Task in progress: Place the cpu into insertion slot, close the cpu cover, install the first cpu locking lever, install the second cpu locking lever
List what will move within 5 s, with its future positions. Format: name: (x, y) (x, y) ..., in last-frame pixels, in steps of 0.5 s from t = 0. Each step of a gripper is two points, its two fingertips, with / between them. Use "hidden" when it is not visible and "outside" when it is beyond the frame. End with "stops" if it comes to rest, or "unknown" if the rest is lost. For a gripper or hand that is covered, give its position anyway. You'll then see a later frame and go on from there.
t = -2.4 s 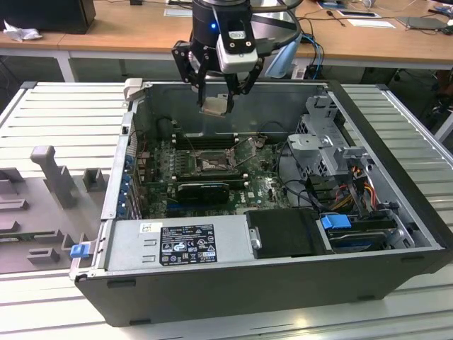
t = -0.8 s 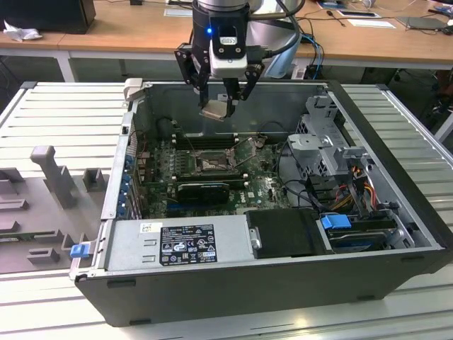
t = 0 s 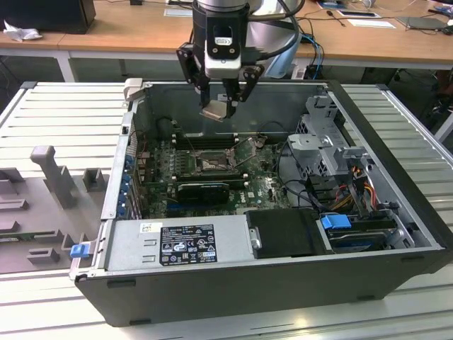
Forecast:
gripper: (229, 116)/(207, 108) (229, 117)/(209, 108) (229, 118)/(210, 108) (229, 119)/(211, 108) (229, 120)/(211, 109) (229, 121)/(211, 110) (229, 122)/(212, 110) (229, 123)/(213, 111) stops

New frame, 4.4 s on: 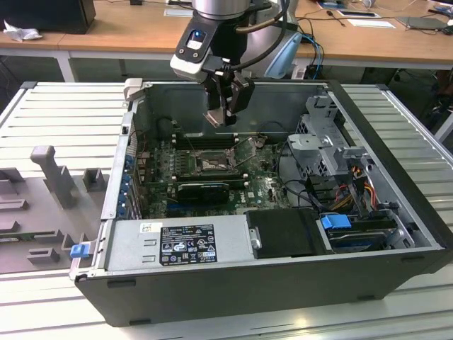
silver CPU chip: (218, 116) (218, 117) (218, 118) (219, 118) (219, 119) (219, 120) (219, 121) (219, 123) stops
gripper: (228, 125)/(216, 112) (228, 126)/(216, 113) (228, 126)/(216, 113) (228, 127)/(217, 113) (227, 129)/(218, 114) (227, 130)/(218, 115) (227, 130)/(218, 116) (226, 132)/(219, 117) stops

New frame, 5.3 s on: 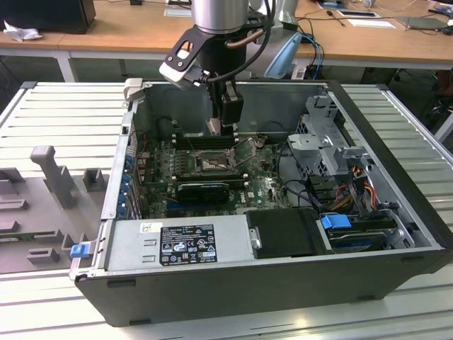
silver CPU chip: (219, 126) (219, 128) (219, 131) (219, 135) (219, 138) (219, 140) (219, 142) (219, 145) (219, 148) (219, 151) (219, 152)
gripper: (226, 135)/(219, 120) (226, 137)/(219, 122) (225, 141)/(220, 126) (224, 144)/(220, 129) (223, 147)/(221, 132) (223, 149)/(221, 134) (223, 151)/(221, 135) (222, 154)/(221, 139) (222, 158)/(220, 143) (222, 159)/(220, 144) (222, 162)/(219, 147)

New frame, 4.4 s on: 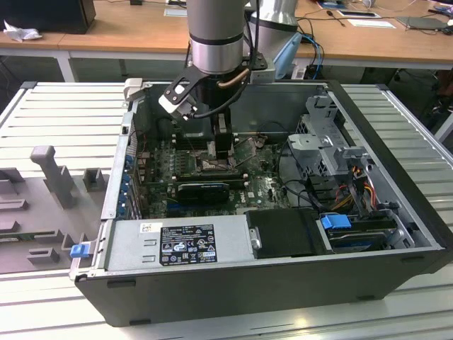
gripper: (222, 159)/(220, 144) (222, 162)/(219, 147) (221, 163)/(219, 148) (221, 164)/(219, 148) (221, 165)/(219, 150) (221, 165)/(219, 150) (220, 164)/(218, 149) (220, 162)/(218, 147) (218, 162)/(216, 147) (215, 163)/(213, 149) (214, 165)/(213, 151)

